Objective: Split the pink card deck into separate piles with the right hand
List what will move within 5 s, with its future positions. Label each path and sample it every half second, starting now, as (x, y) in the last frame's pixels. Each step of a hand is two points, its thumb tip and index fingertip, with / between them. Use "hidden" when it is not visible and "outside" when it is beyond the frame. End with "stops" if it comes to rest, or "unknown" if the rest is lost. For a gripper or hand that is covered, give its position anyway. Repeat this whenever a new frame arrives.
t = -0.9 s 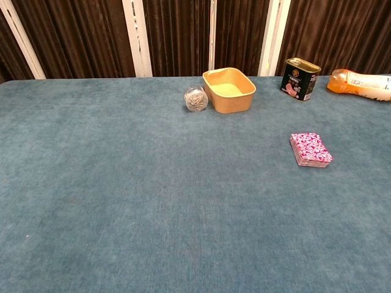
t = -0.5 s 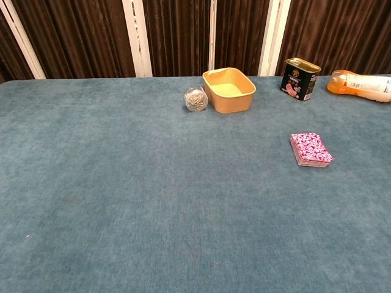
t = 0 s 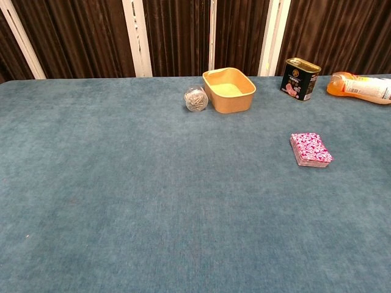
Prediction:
pink card stack: (311, 149) (311, 149) (311, 149) (311, 149) (311, 149) (311, 149) (311, 148) (305, 145) (280, 148) (256, 164) (257, 164)
pink card stack: (309, 151) (309, 151) (309, 151) (309, 151) (309, 151) (309, 151) (309, 150) (303, 147) (277, 150) (253, 167) (253, 168)
robot hand: outside outside (335, 159)/(310, 108) (316, 166)/(296, 121) (314, 167)/(297, 123) (310, 164)/(295, 125) (307, 164)/(295, 130) (301, 161)/(289, 130) (277, 167)/(265, 133) (254, 184)/(239, 149) (261, 189)/(238, 142)

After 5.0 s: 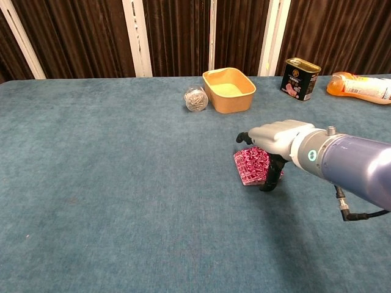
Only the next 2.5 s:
pink card stack: (257, 164) (264, 157) (303, 137) (340, 138) (353, 152) (351, 155)
robot hand: (261, 189)/(238, 142) (267, 178)/(248, 139) (304, 156)/(289, 122) (341, 155)/(327, 120) (362, 170)/(344, 127) (373, 174)/(349, 124)

